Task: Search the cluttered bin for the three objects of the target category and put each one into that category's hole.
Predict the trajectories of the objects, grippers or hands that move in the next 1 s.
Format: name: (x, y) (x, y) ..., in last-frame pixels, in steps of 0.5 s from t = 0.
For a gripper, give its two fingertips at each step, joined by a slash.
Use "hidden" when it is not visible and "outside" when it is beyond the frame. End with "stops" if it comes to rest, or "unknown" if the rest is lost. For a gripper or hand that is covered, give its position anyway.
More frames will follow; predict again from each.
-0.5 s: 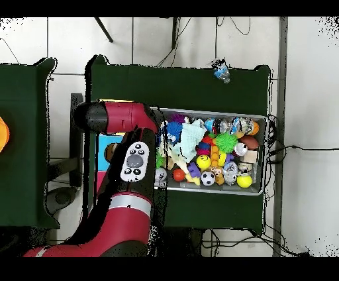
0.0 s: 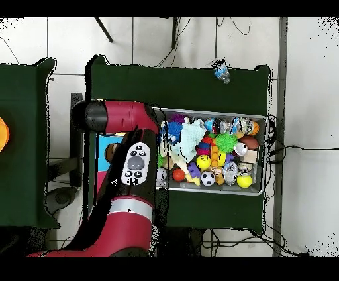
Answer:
gripper: (125, 113)/(125, 113) (113, 108)/(113, 108) (127, 96)/(127, 96)

